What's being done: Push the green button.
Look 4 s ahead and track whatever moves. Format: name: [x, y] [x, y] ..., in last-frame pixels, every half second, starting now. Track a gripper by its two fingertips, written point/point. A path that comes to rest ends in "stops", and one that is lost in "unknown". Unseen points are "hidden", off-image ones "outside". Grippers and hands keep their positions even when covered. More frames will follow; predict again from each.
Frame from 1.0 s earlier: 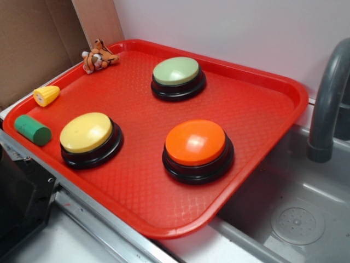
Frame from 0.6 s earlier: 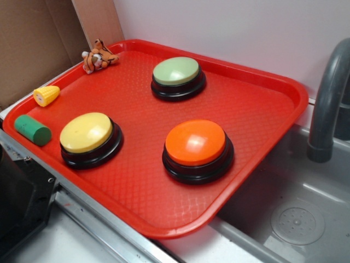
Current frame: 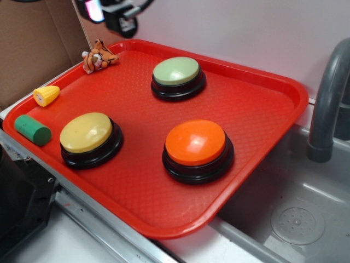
robot's right gripper: [105, 27]/[130, 38] [149, 50]/[172, 62] [154, 63]/[180, 74] [153, 66]/[180, 76] [159, 72]/[186, 81] [148, 68]/[177, 78] [117, 42]/[146, 50] [98, 30]/[128, 37] [78, 29]/[109, 34]

